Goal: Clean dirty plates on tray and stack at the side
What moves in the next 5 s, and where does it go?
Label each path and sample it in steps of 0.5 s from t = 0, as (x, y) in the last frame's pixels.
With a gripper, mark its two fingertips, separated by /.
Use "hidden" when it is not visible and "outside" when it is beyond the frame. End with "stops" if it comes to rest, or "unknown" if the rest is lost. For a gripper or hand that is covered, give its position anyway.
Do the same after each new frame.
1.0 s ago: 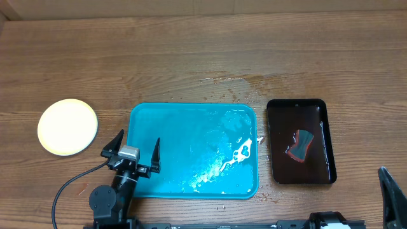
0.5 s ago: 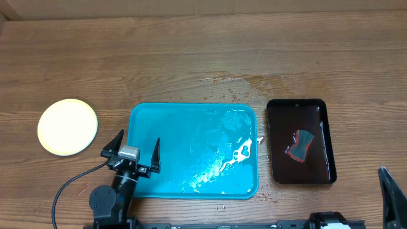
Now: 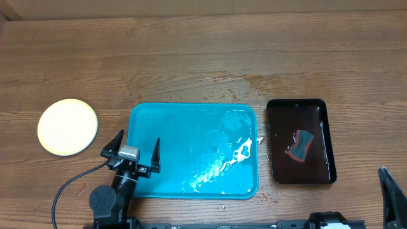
robot's right gripper: (381, 162)/outside (405, 226)/outside (350, 191)/outside (314, 155)/(368, 137) (296, 134)/(339, 118) (292, 134)/(333, 119) (295, 127)/(327, 121) (295, 128)/(323, 128) stops

